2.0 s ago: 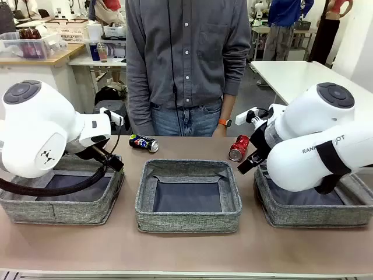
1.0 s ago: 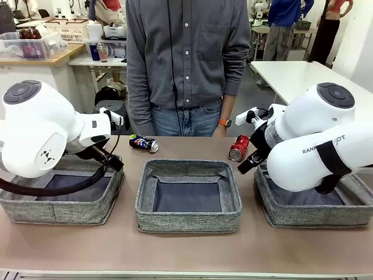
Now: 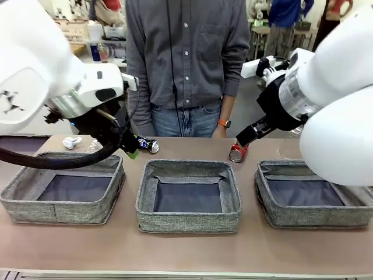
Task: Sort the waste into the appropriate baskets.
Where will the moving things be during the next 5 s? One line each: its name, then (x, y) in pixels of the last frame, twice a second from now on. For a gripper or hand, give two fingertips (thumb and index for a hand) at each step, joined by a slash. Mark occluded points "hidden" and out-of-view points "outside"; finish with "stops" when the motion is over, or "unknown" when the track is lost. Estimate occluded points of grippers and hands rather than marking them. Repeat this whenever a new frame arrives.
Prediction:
hand on the right: (211, 146)/(215, 155) (211, 145)/(215, 154) (210, 145)/(214, 154) (209, 144)/(213, 153) (208, 132)/(211, 139) (207, 120)/(209, 124) (211, 120)/(222, 129) (213, 121)/(233, 135) stops
robot's left gripper: (132, 155)/(107, 143) (142, 156)/(122, 146) (92, 123)/(105, 130) (81, 111)/(95, 125) (78, 110)/(94, 124) stops
robot's right gripper: (267, 128)/(240, 142) (267, 132)/(239, 137) (285, 99)/(276, 74) (306, 109)/(308, 81) (306, 110)/(309, 82) (309, 111)/(311, 82) (308, 110)/(311, 81) (308, 110)/(311, 81) (308, 112)/(308, 83) (286, 117)/(274, 91) (270, 129)/(252, 111)

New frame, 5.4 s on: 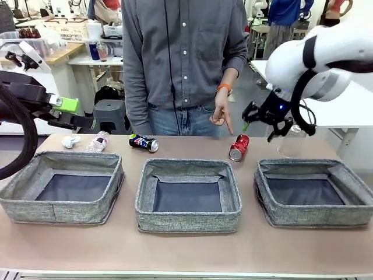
crushed red soda can: (239, 148) (239, 148) (239, 148) (239, 148) (239, 148) (241, 148) (245, 143) (249, 137) (257, 130) (238, 148) (237, 150)
hand on the right: (213, 121)/(232, 134) (213, 121)/(232, 135) (213, 121)/(231, 135) (212, 121)/(229, 134) (211, 121)/(229, 134) (211, 121)/(229, 134) (210, 120)/(223, 131) (209, 119)/(216, 126) (210, 133)/(215, 140) (207, 140)/(211, 149) (207, 140)/(211, 149)
robot's right gripper: (267, 140)/(245, 129) (266, 143)/(242, 135) (256, 145)/(234, 138) (253, 148)/(231, 141) (248, 151)/(232, 146) (243, 151)/(237, 149) (245, 152)/(234, 149) (246, 150)/(235, 147) (264, 134)/(250, 132) (242, 154)/(225, 154) (245, 154)/(228, 154)

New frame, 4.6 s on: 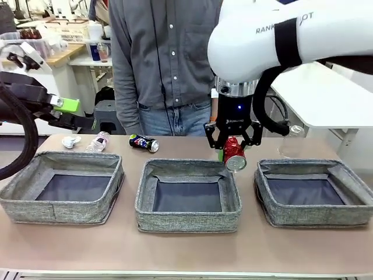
crushed red soda can: (233, 153) (238, 149) (193, 127) (186, 97) (202, 64) (200, 53) (180, 57) stops
hand on the left: outside outside outside outside outside outside outside outside outside (119, 113)/(94, 114) (113, 128)/(89, 138)
hand on the right: (206, 140)/(210, 149) (207, 140)/(212, 149) (214, 146)/(218, 154) stops
robot's right gripper: (239, 157)/(222, 158) (244, 154)/(227, 154) (199, 138)/(180, 136) (193, 107)/(171, 106) (215, 72)/(190, 75) (214, 61)/(188, 63) (190, 67)/(164, 68) stops

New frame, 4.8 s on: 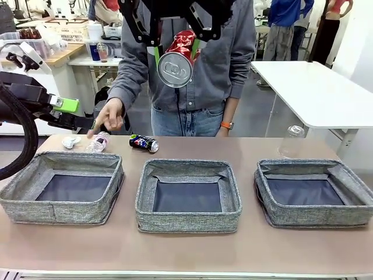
crushed red soda can: (180, 58) (180, 59) (180, 60) (162, 88) (126, 115) (111, 139) (101, 157) (84, 158) (81, 173) (77, 187) (70, 192)
robot's left gripper: (77, 109)/(93, 123) (77, 109)/(93, 123) (77, 109)/(93, 123) (45, 122)/(56, 138) outside outside outside stops
robot's right gripper: (190, 69)/(164, 69) (190, 69)/(164, 69) (190, 69)/(164, 69) (172, 95)/(149, 99) (136, 119)/(120, 126) (107, 144)/(94, 152) (111, 157)/(100, 166) (94, 154)/(81, 160) (96, 150)/(75, 159) (98, 148)/(73, 159) (99, 147)/(73, 159)

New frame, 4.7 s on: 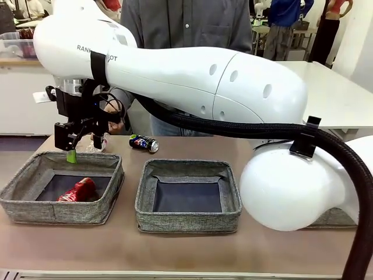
crushed red soda can: (76, 193) (67, 191) (57, 189) (54, 188) stops
hand on the left: (113, 128)/(91, 138) outside outside outside outside outside (158, 146)/(152, 154) stops
hand on the right: outside outside (202, 143)/(206, 152) (203, 143)/(207, 152) (204, 143)/(208, 152) (207, 144)/(211, 153) (212, 145)/(216, 154) stops
robot's left gripper: outside outside outside outside outside outside outside outside (28, 134)/(32, 153) (103, 97)/(104, 128) (109, 93)/(112, 125)
robot's right gripper: (99, 147)/(73, 159) (99, 145)/(73, 156) (117, 124)/(87, 132) (142, 96)/(106, 98) (192, 116)/(149, 122) (204, 134)/(163, 127) (208, 151)/(173, 139) (208, 144)/(174, 130) (252, 126)/(238, 92) (311, 126)/(317, 84) (311, 140)/(314, 102)

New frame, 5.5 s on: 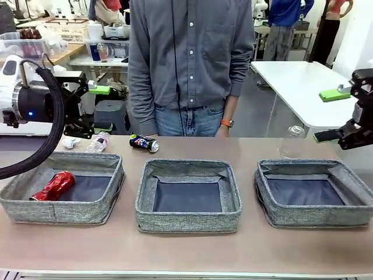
hand on the left: (158, 146)/(153, 155) (151, 125)/(143, 130) (137, 108)/(124, 112) (126, 116)/(109, 123) (126, 116)/(108, 124) (126, 117)/(108, 127) (126, 117)/(108, 127) (126, 117)/(108, 128) (126, 117)/(108, 128) (127, 117)/(109, 128) (128, 118)/(112, 126)
robot's left gripper: (108, 93)/(111, 125) (108, 93)/(111, 126) (108, 93)/(111, 126) (108, 93)/(111, 126) (113, 100)/(109, 130) (106, 107)/(85, 124) (97, 124)/(72, 137) (92, 139)/(66, 144) (104, 132)/(81, 133) (105, 143)/(83, 144) (109, 146)/(87, 147)

